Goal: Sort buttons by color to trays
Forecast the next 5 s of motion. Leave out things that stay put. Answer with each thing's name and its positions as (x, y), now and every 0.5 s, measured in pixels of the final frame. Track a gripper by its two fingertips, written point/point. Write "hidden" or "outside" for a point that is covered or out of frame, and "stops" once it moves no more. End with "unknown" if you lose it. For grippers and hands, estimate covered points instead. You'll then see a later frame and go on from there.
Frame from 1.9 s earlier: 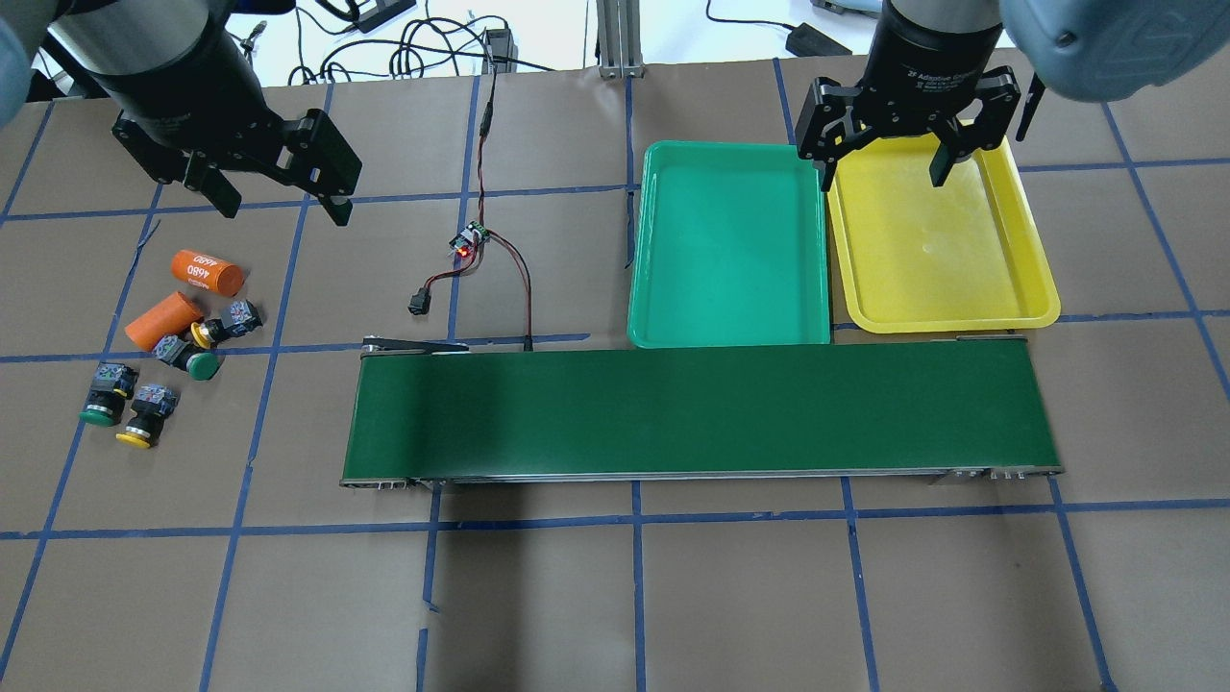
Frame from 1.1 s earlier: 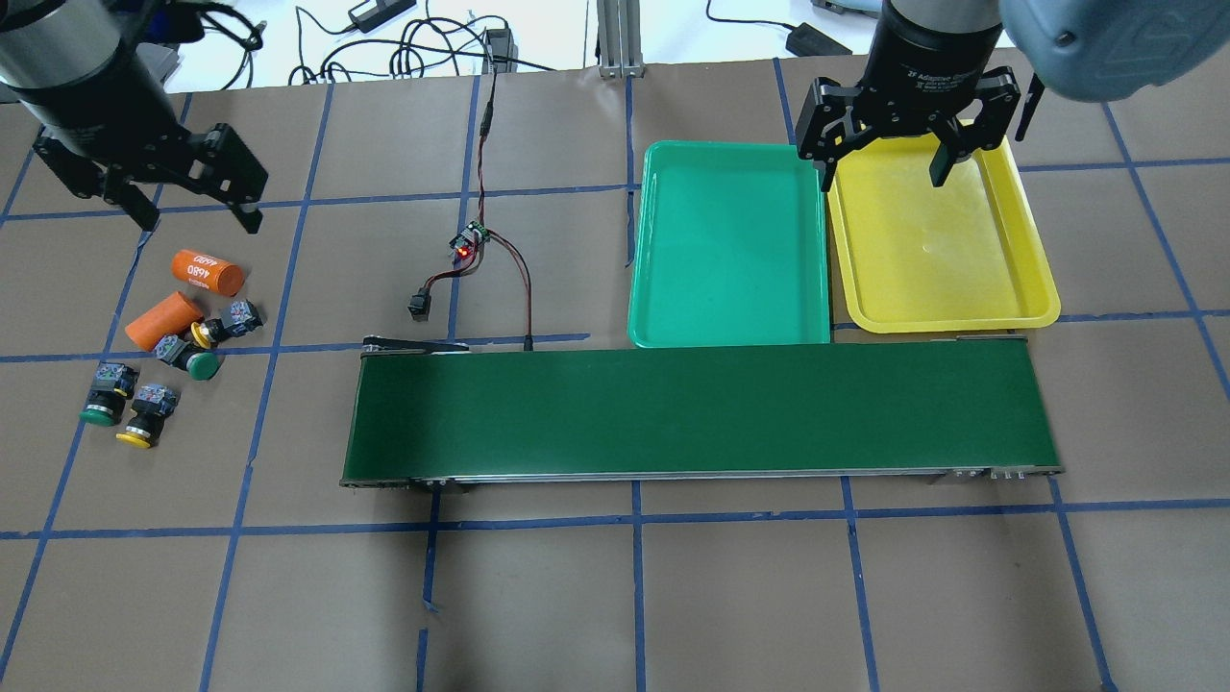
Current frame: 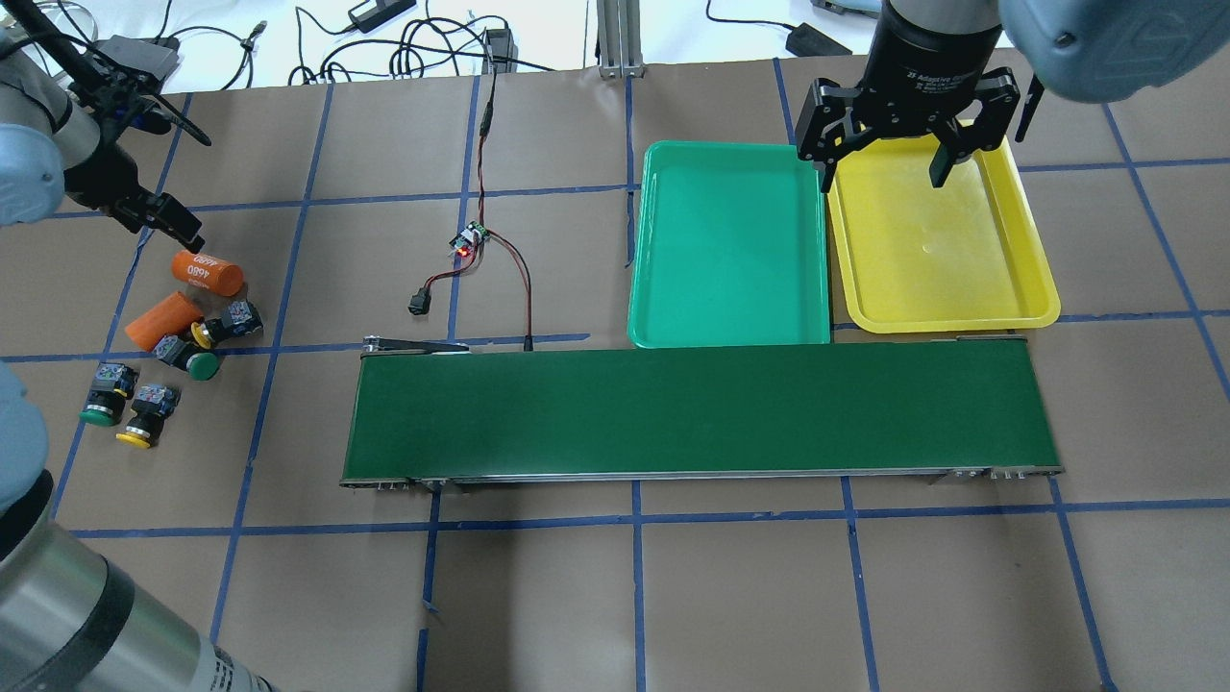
orange cylinder with white numbers: (206, 271) (206, 271) (206, 271) (203, 271) (255, 289) (332, 316) (393, 367) (412, 393) (431, 396) (445, 395) (460, 395)
robot's left gripper: (148, 233)/(203, 251) (172, 249)/(222, 266) (185, 257)/(233, 273) (193, 265)/(239, 281) (202, 251)/(248, 267) (296, 286)/(354, 296) (371, 362)/(436, 367) (385, 389)/(452, 390) (368, 361)/(441, 363) (264, 268)/(331, 277) (148, 243)/(196, 264)

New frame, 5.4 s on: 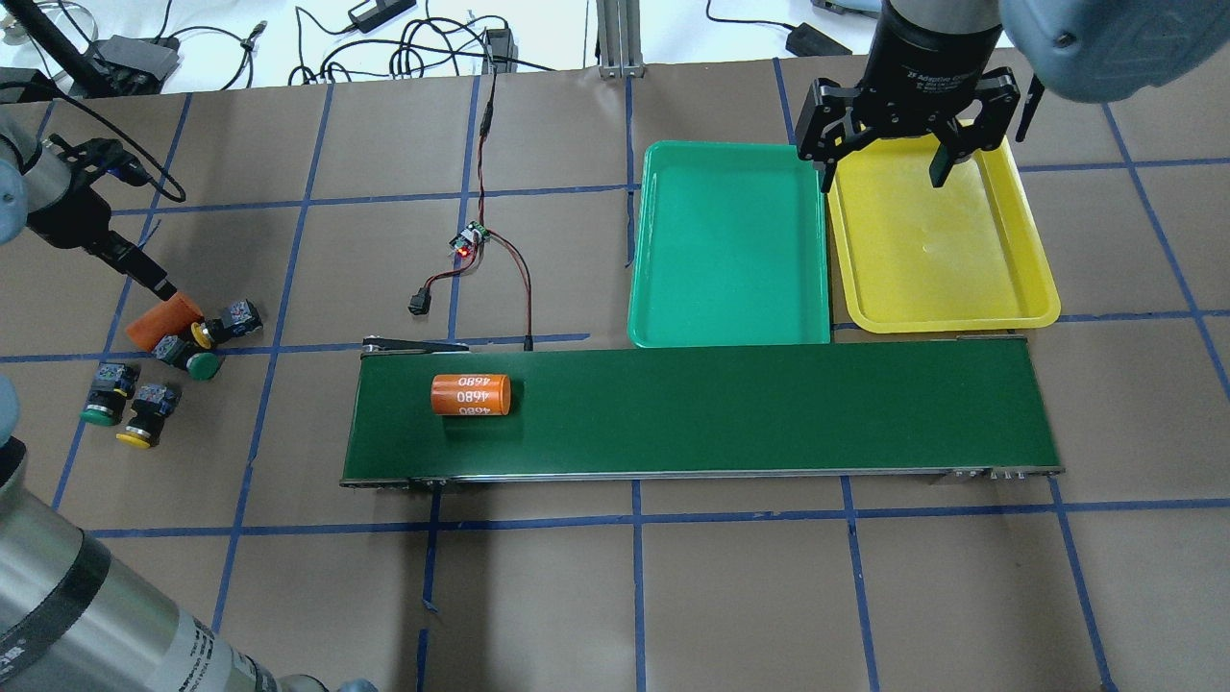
orange cylinder with white numbers: (471, 394) (486, 394) (501, 394) (515, 394) (529, 394) (544, 394) (558, 394) (571, 394) (581, 394) (597, 393) (612, 392)
plain orange cylinder: (163, 319) (160, 315) (149, 306) (231, 302) (312, 329) (382, 368) (439, 398) (453, 399) (462, 400) (479, 399) (494, 398)
yellow push button: (225, 325) (225, 325) (225, 325) (225, 325) hidden hidden hidden (225, 325) (225, 325) (225, 325) (254, 325)
robot's left gripper: (136, 279)/(175, 303) (151, 301)/(185, 324) (157, 302)/(176, 318) (216, 281)/(230, 301) (369, 346)/(379, 375) (423, 376)/(434, 411) (346, 309)/(375, 360) (247, 271)/(278, 304) (219, 303)/(248, 329) (221, 314)/(253, 343) (238, 317)/(255, 332)

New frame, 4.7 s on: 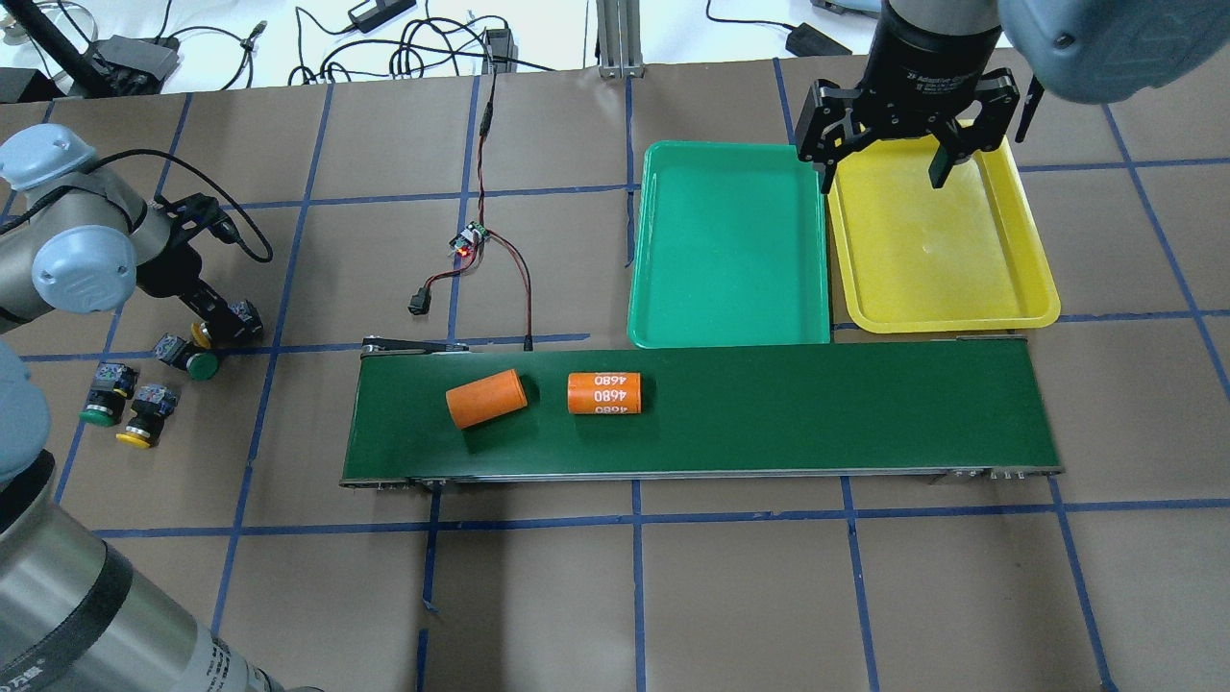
orange cylinder with white numbers: (603, 392) (616, 392) (630, 392) (645, 392) (659, 392) (675, 392) (687, 392) (701, 391) (716, 390) (732, 390) (746, 390)
plain orange cylinder: (486, 398) (499, 398) (513, 398) (528, 398) (542, 398) (556, 398) (567, 397) (581, 397) (596, 396) (610, 396) (625, 396)
yellow push button: (225, 325) (270, 325) (324, 341) (395, 387) (442, 413) (456, 413) (468, 413) (482, 412) (497, 411) (512, 411) (525, 411)
robot's left gripper: (224, 315)/(254, 341) (248, 313)/(267, 326) (342, 350)/(371, 356) (406, 407)/(443, 410) (321, 348)/(391, 348) (191, 311)/(248, 320) (174, 325)/(215, 349) (165, 325)/(204, 354) (161, 327)/(201, 355) stops

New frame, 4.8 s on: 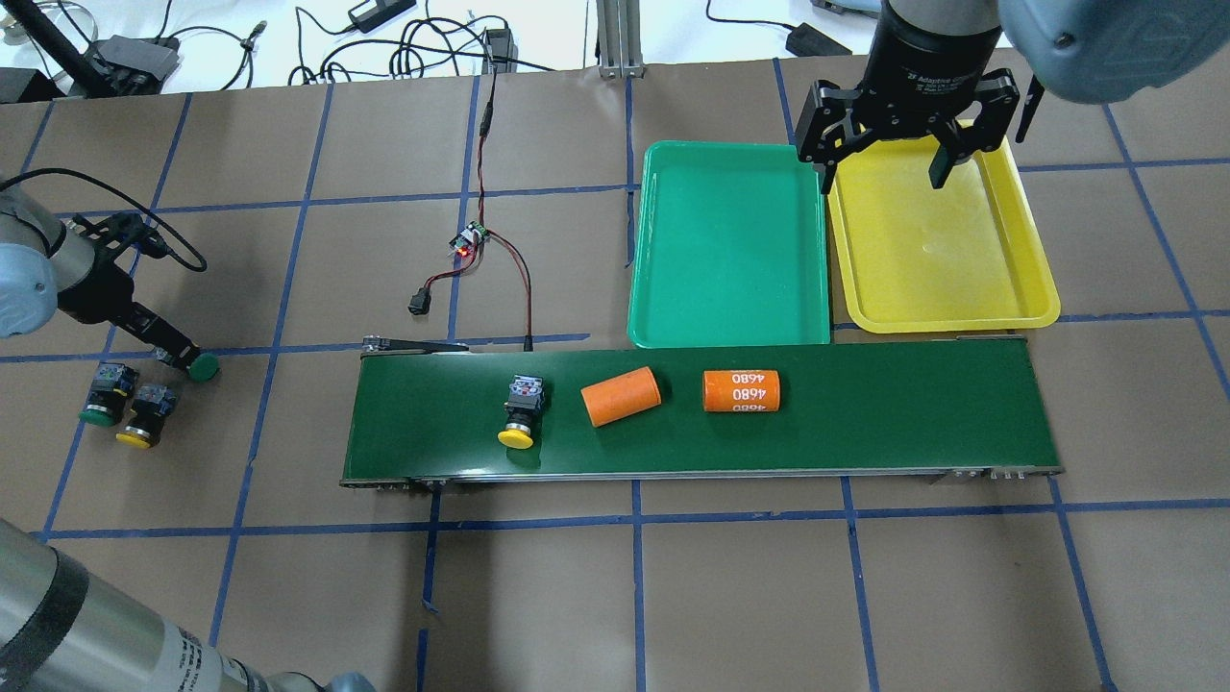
orange cylinder with white numbers: (742, 390) (752, 390) (769, 390) (786, 390) (800, 388) (812, 388) (826, 388) (843, 388) (857, 388) (874, 387) (891, 386)
plain orange cylinder: (621, 396) (633, 396) (649, 396) (664, 396) (679, 394) (690, 394) (704, 394) (721, 394) (735, 394) (751, 393) (768, 392)
yellow push button: (521, 411) (533, 411) (549, 411) (565, 411) (579, 410) (591, 409) (604, 409) (621, 409) (635, 409) (651, 409) (668, 409)
green push button: (186, 356) (186, 356) (191, 358) (196, 361) (274, 341) (400, 349) (467, 378) (488, 396) (501, 396) (516, 396) (534, 394)
robot's left gripper: (161, 339)/(201, 361) (163, 337)/(199, 356) (184, 357)/(218, 372) (190, 359)/(222, 375) (247, 342)/(288, 351) (407, 358)/(465, 357) (455, 399)/(514, 396) (377, 361)/(443, 353) (180, 339)/(236, 342) (84, 364)/(138, 370) (81, 373)/(132, 383)
robot's right gripper: (828, 185)/(930, 180) (828, 185)/(930, 180) (828, 185)/(930, 181) (828, 185)/(930, 180) (828, 185)/(930, 181) (828, 185)/(930, 180) (828, 186)/(930, 181) (830, 188)/(932, 184) (834, 199)/(935, 195) (846, 189)/(955, 185) (828, 256)/(929, 252)

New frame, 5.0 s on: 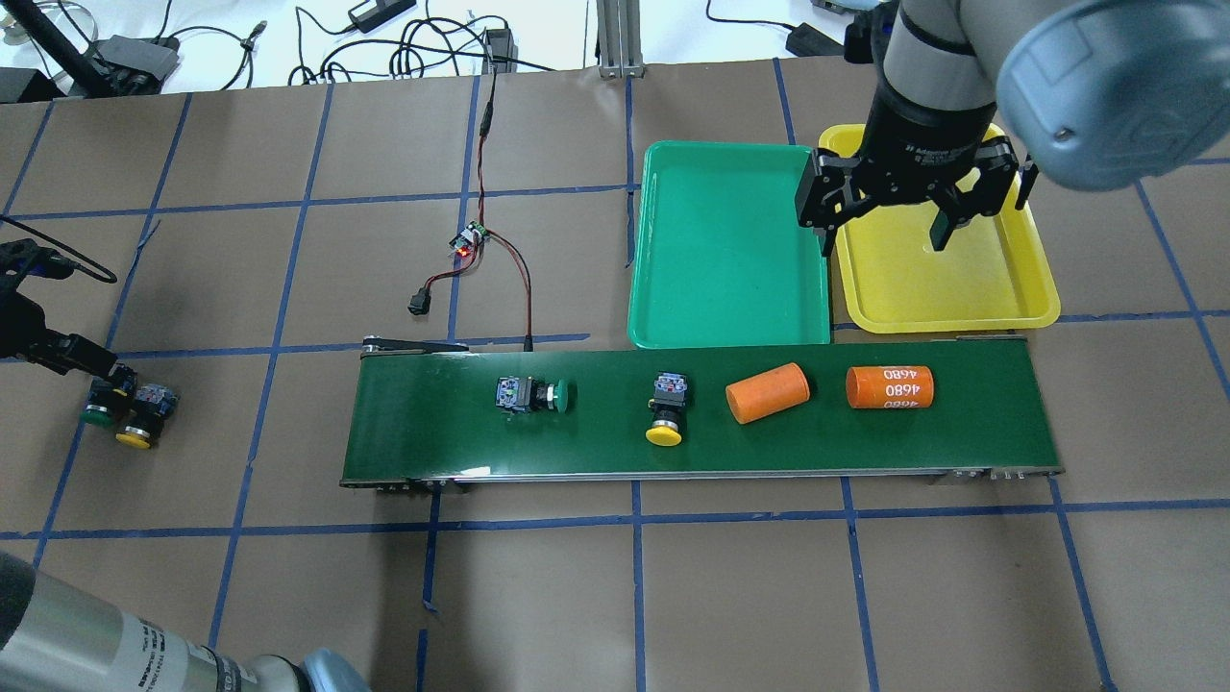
orange cylinder with white numbers: (890, 386) (906, 386) hidden hidden hidden hidden hidden (1007, 384) hidden hidden hidden
plain orange cylinder: (767, 392) (783, 392) (798, 392) (812, 392) (830, 391) (847, 390) (864, 390) (880, 390) hidden hidden hidden
yellow push button: (667, 409) (683, 409) (698, 409) (713, 408) (730, 408) (747, 408) (763, 408) (778, 408) (793, 408) (809, 408) (819, 404)
green push button: (532, 394) (546, 394) (561, 394) (576, 394) (594, 394) (609, 394) (625, 393) (640, 392) (655, 392) (670, 392) (685, 392)
green push button: (108, 394) (108, 394) (152, 371) (200, 345) (374, 364) (441, 387) (456, 393) (459, 394) (471, 394) (485, 394) (499, 394)
robot's left gripper: (80, 373)/(131, 382) (103, 384)/(144, 392) (107, 370)/(130, 374) (223, 335)/(249, 335) (375, 356)/(406, 352) (439, 382)/(474, 377) (347, 359)/(415, 356) (199, 373)/(260, 377) (154, 379)/(207, 390) (146, 383)/(192, 400) (159, 396)/(186, 406)
robot's right gripper: (829, 244)/(931, 240) (813, 329)/(902, 325) (802, 363)/(887, 359) (780, 375)/(861, 367) (778, 376)/(858, 368) (778, 377)/(859, 369) (779, 376)/(859, 368) (777, 375)/(857, 368) (776, 378)/(856, 377) (778, 400)/(854, 400) (788, 411)/(843, 411)

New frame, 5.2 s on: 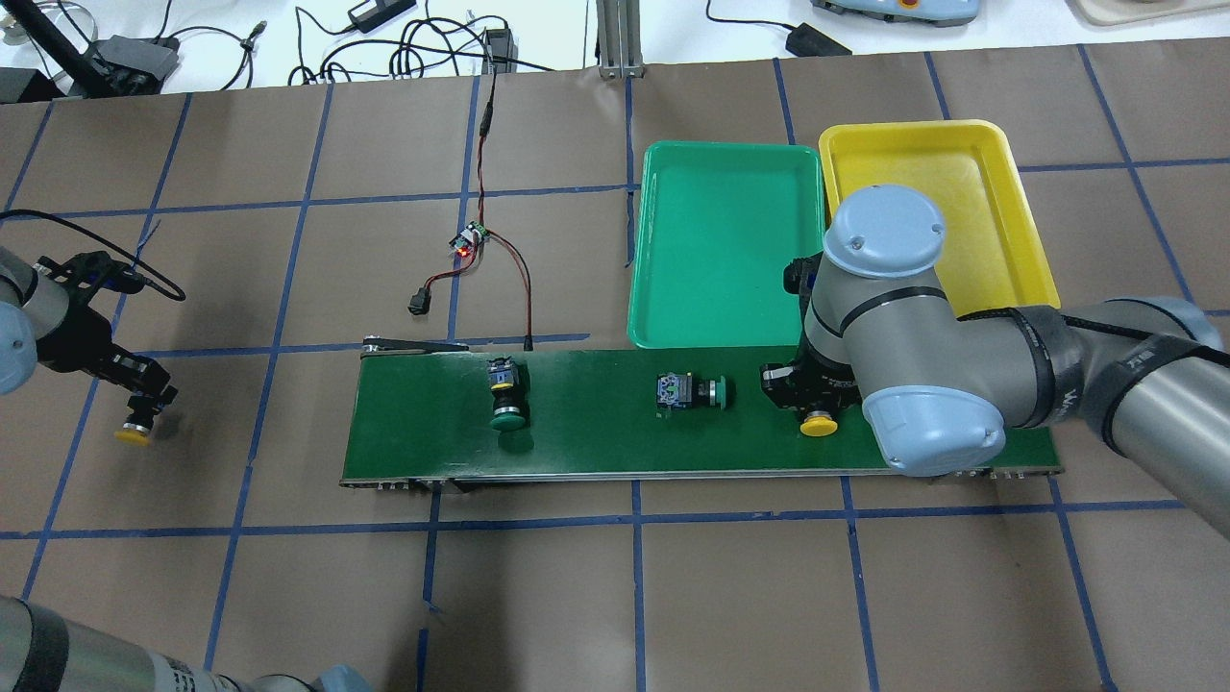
plain orange cylinder: hidden hidden (960, 384) (976, 384) (996, 384) (1012, 381) (1027, 377) (1048, 381) hidden hidden hidden
yellow push button: (819, 400) (834, 344) (874, 286) (921, 246) (917, 259) (917, 259) hidden hidden hidden hidden hidden
green push button: (692, 392) (706, 391) (718, 390) (734, 390) (753, 390) (769, 390) (785, 388) (801, 388) (815, 387) (823, 381) (824, 361)
green push button: (505, 394) (519, 393) (530, 392) (547, 392) (565, 392) (580, 392) (597, 392) (612, 391) (628, 390) (639, 390) (650, 390)
yellow push button: (142, 411) (249, 375) (357, 372) (431, 399) (459, 409) (474, 409) (492, 408) (507, 408) (522, 408) (535, 408) (544, 408)
robot's left gripper: (160, 393)/(182, 399) (275, 349)/(303, 350) (398, 360)/(427, 359) (419, 391)/(467, 391) (372, 300)/(447, 300) (282, 265)/(376, 266) (282, 255)/(376, 255) (258, 253)/(356, 256) (261, 251)/(358, 254) (247, 239)/(349, 241) (212, 206)/(317, 205)
robot's right gripper: (800, 409)/(833, 408) (814, 346)/(842, 346) (889, 263)/(915, 262) (909, 250)/(953, 247) (894, 262)/(963, 246) (873, 320)/(919, 271) (850, 358)/(862, 293) (844, 396)/(844, 328) (836, 412)/(836, 348) (836, 388)/(836, 363) (823, 309)/(824, 285)

